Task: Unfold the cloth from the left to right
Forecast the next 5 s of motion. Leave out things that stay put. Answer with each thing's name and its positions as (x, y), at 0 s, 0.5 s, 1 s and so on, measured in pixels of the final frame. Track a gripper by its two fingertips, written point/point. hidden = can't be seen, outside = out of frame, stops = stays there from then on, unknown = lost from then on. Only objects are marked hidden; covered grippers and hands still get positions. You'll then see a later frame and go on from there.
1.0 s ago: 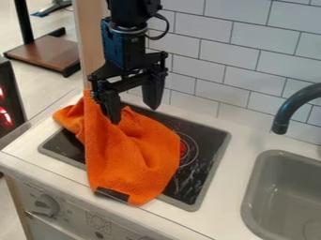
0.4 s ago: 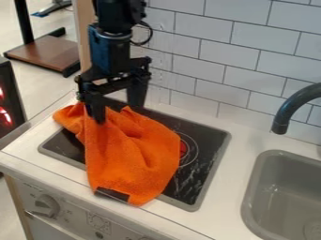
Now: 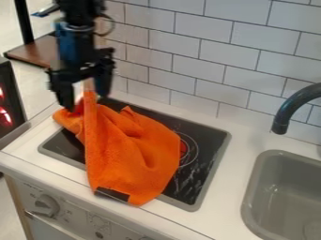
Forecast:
orange cloth: (125, 150) (125, 150) (125, 150) (125, 150) (125, 150) (125, 150) (125, 150) (124, 150) (123, 151) (121, 153) (120, 154)
black robot gripper: (70, 111)/(104, 97) (77, 99)/(108, 88) (70, 98)/(100, 89) (71, 104)/(98, 95) (77, 107)/(97, 100) (84, 110)/(95, 106) (77, 118)/(86, 114) (66, 127)/(76, 123) (56, 142)/(67, 137) (50, 165)/(62, 159) (41, 181)/(58, 172)

